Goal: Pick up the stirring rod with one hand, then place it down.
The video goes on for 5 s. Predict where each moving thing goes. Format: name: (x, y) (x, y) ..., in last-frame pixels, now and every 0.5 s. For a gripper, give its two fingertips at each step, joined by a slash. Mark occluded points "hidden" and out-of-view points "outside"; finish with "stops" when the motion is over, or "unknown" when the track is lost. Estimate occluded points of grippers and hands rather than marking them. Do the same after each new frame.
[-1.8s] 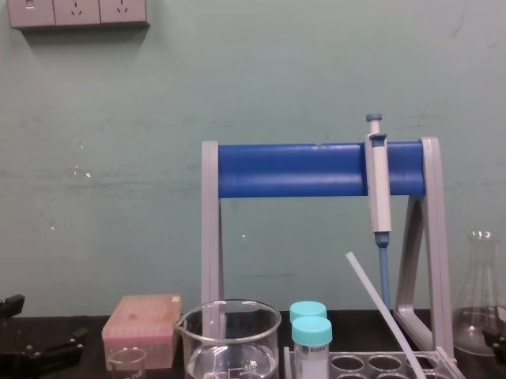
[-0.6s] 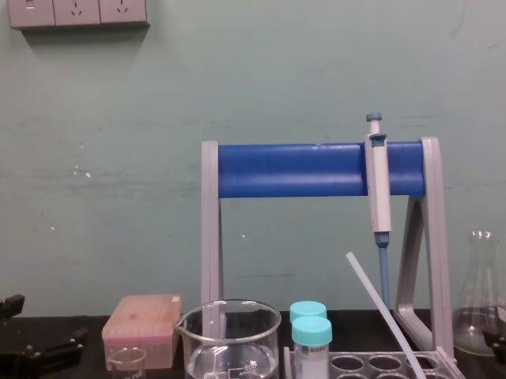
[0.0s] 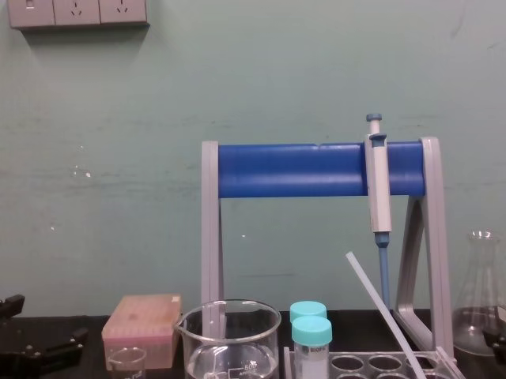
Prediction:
white stirring rod: (399, 338) (399, 338) (399, 338) (399, 338) (399, 338) (399, 338) (399, 338) (399, 338) (402, 337) (405, 336) (413, 310)
right black gripper: (486, 336)/(500, 314) (486, 336)/(500, 314) (444, 316)/(470, 288) (403, 296)/(440, 262) (375, 293)/(416, 262) (357, 302)/(395, 279) (347, 307)/(382, 289) (348, 306)/(379, 290) (355, 303)/(378, 292) (363, 300)/(377, 294) (377, 269)/(388, 266)

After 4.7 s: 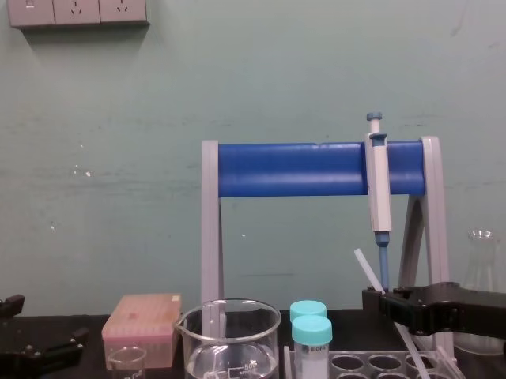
white stirring rod: (406, 336) (418, 292) (430, 249) (440, 215) (444, 222) (448, 229) (451, 235) stops
right black gripper: (366, 299)/(376, 295) (384, 250)/(395, 246) (403, 200)/(414, 197) (418, 162)/(430, 159) (422, 170)/(433, 167) (425, 178)/(436, 175) (428, 185)/(439, 181) stops

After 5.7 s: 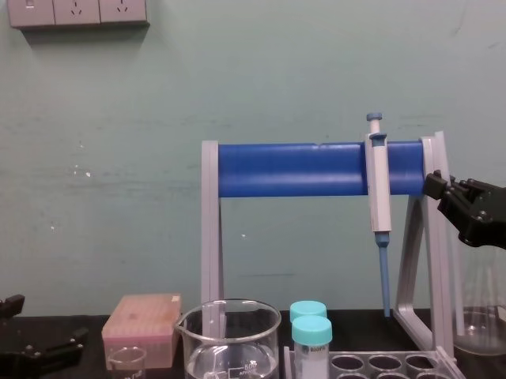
white stirring rod: (451, 235) (451, 235) (446, 226) (432, 218) (418, 227) (419, 244) (422, 255) (427, 260) (427, 270) (420, 288) (413, 310)
right black gripper: (428, 185)/(439, 181) (428, 185)/(439, 181) (422, 175)/(434, 171) (407, 163)/(420, 160) (392, 171)/(405, 169) (391, 188)/(404, 185) (393, 198)/(405, 195) (397, 203)/(410, 200) (398, 212)/(411, 209) (392, 232)/(404, 229) (383, 258)/(395, 255)

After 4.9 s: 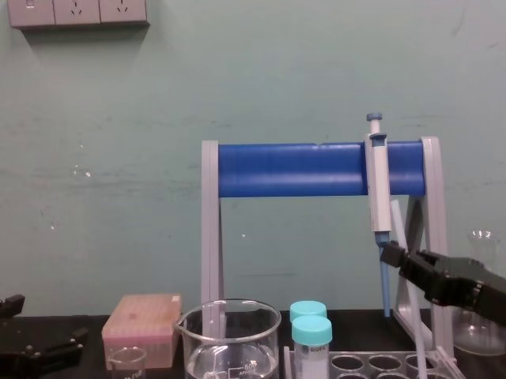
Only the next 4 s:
white stirring rod: (414, 306) (410, 322) (412, 326) (411, 327) (405, 332) (402, 336) stops
right black gripper: (385, 253)/(396, 249) (379, 273)/(391, 269) (379, 277)/(391, 274) (377, 277)/(391, 272) (368, 278)/(390, 270) (365, 268)/(398, 257) (385, 242)/(421, 229) (471, 265)/(488, 251) (495, 275)/(504, 261)

